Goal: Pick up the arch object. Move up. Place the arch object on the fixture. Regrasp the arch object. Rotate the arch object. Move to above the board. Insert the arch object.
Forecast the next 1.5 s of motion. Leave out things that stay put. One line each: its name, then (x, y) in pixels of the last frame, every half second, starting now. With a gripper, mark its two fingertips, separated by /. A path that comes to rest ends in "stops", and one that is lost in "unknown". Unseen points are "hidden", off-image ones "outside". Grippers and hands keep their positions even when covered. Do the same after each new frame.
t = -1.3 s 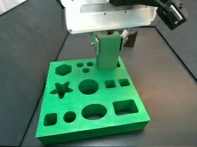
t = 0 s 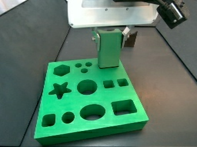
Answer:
green arch block: (110, 48) (106, 50) (110, 52) (111, 58)
gripper: (117, 48)/(104, 49) (114, 50)/(101, 52) (117, 51)/(104, 52) (118, 58)/(106, 59)

